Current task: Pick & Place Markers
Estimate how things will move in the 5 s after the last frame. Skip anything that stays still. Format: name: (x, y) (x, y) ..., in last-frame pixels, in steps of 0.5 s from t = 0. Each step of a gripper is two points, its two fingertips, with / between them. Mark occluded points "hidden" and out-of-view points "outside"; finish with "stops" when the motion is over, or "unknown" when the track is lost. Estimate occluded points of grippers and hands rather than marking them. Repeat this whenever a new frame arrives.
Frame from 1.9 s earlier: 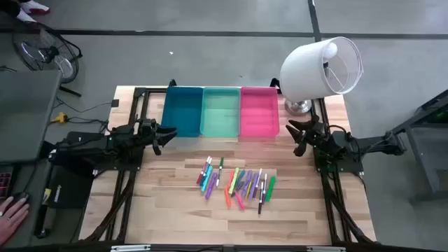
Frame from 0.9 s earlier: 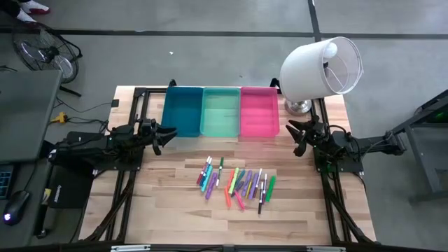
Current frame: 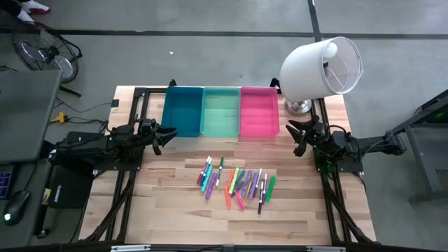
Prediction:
robot's right gripper: (285, 126)/(288, 121) (285, 126)/(288, 121) (285, 126)/(288, 121) (285, 126)/(288, 121) (285, 126)/(288, 121) (285, 125)/(288, 122) (282, 134)/(282, 132) (286, 141)/(289, 140) (283, 160)/(287, 160) (276, 175)/(281, 175) (273, 184)/(281, 184)

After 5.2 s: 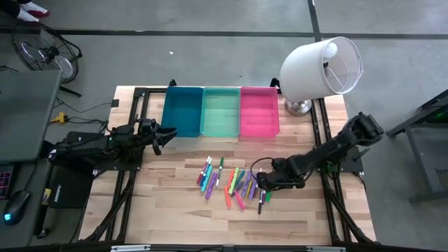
thick green marker: (270, 188) (270, 188) (270, 188) (271, 189) (272, 190) (274, 191) (278, 192) (274, 181) (262, 162) (253, 139) (249, 120)
robot's right gripper: (270, 186)/(278, 186) (268, 185)/(277, 185) (269, 187)/(278, 187) (269, 191)/(277, 191) (272, 193)/(278, 193) (274, 193)/(277, 193) (275, 193)/(278, 192) (273, 182)/(275, 181) (260, 163)/(262, 163) (247, 134)/(249, 134) (248, 117)/(250, 117)

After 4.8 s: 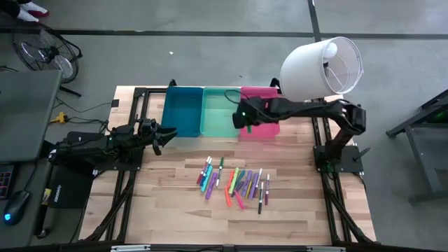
robot's right gripper: (246, 119)/(249, 119) (247, 118)/(250, 118) (245, 118)/(251, 117) (243, 123)/(252, 121) (254, 149)/(264, 146) (258, 174)/(268, 171) (251, 182)/(260, 181) (246, 186)/(255, 186) (248, 185)/(257, 185) (249, 185)/(257, 185) (252, 186)/(261, 186)

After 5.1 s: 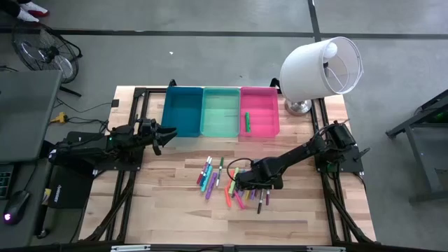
plum and white marker: (268, 190) (268, 190) (268, 190) (268, 190) (269, 190) (270, 190) (272, 190) (278, 191) (283, 191) (288, 192) (292, 192)
black and white marker: (261, 198) (262, 198) (262, 198) (263, 198) (264, 199) (266, 199) (267, 199) (270, 200) (273, 201) stops
brown and white marker: (259, 183) (259, 183) (261, 183) (262, 183) (264, 183) (266, 183) (267, 183) stops

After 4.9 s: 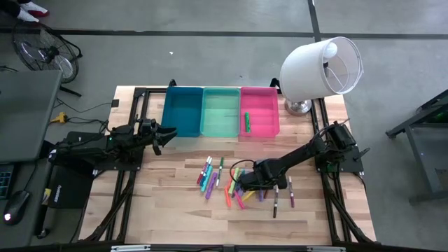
lavender marker: (260, 188) (258, 184) (253, 164) (253, 143) (253, 122) stops
plum and white marker: (291, 192) (295, 192) (298, 191) (302, 191) (306, 190) (310, 189) (313, 188) stops
robot's right gripper: (259, 189)/(262, 189) (255, 183)/(258, 183) (249, 158)/(251, 157) (246, 127)/(249, 127) (251, 114)/(254, 114) (249, 118)/(254, 118) (243, 129)/(251, 127) (251, 161)/(259, 159) (243, 179)/(252, 179) (242, 182)/(251, 183) (249, 185)/(258, 186)

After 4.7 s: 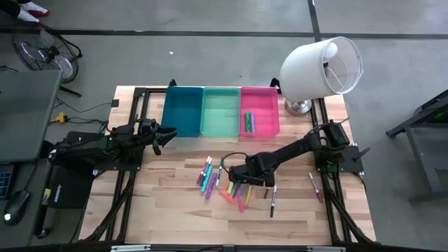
lavender marker: (246, 184) (249, 186) (253, 187) (254, 181) (255, 173) (255, 157) (255, 139) (255, 120) (261, 121) (267, 121) (272, 121)
thin yellow marker: (249, 195) (252, 196) (255, 197) (257, 198) stops
robot's right gripper: (245, 182)/(253, 183) (249, 186)/(258, 186) (251, 186)/(256, 186) (251, 184)/(254, 184) (250, 173)/(253, 172) (255, 135)/(257, 134) (257, 114)/(259, 114) (252, 118)/(255, 117) (248, 117)/(253, 117) (241, 126)/(247, 124) (241, 159)/(246, 154)

